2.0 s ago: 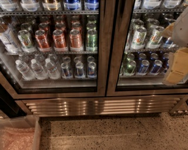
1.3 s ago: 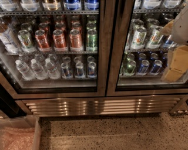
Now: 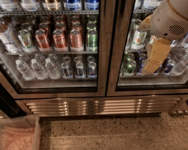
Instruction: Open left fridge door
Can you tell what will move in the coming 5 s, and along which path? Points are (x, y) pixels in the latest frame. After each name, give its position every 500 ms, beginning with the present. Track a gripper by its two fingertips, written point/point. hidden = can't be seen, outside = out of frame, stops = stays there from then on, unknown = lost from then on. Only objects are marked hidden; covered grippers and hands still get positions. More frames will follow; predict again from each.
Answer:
robot gripper with yellow fingers: (139, 28)/(143, 73) (123, 22)/(129, 67) (123, 22)/(129, 67) (126, 12)/(130, 57) (122, 8)/(127, 52) (114, 8)/(120, 51) (108, 7)/(115, 49) (110, 6)/(117, 49) (116, 3)/(123, 47) (114, 2)/(119, 44) (113, 1)/(118, 43)

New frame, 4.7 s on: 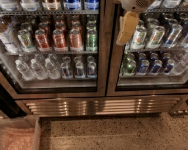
robot gripper with yellow fingers: (114, 1)/(118, 44) (113, 1)/(117, 43) (113, 0)/(116, 42) (113, 1)/(116, 43) (114, 1)/(116, 44) (113, 3)/(115, 42) (113, 9)/(112, 35) (111, 15)/(110, 28) (111, 20)/(110, 24) (111, 18)/(111, 22) (112, 17)/(111, 21)

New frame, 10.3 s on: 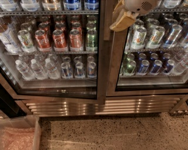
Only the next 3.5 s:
steel-framed glass fridge door: (54, 51) (54, 51) (54, 52) (54, 53) (53, 55) (51, 58) (48, 63) (15, 87)
robot gripper with yellow fingers: (112, 22)/(110, 28) (112, 22)/(111, 28) (115, 24)/(114, 28) (119, 26)/(119, 29) (126, 30)/(127, 34) (129, 32)/(130, 35) (130, 33)/(132, 36) (139, 15)/(134, 54)

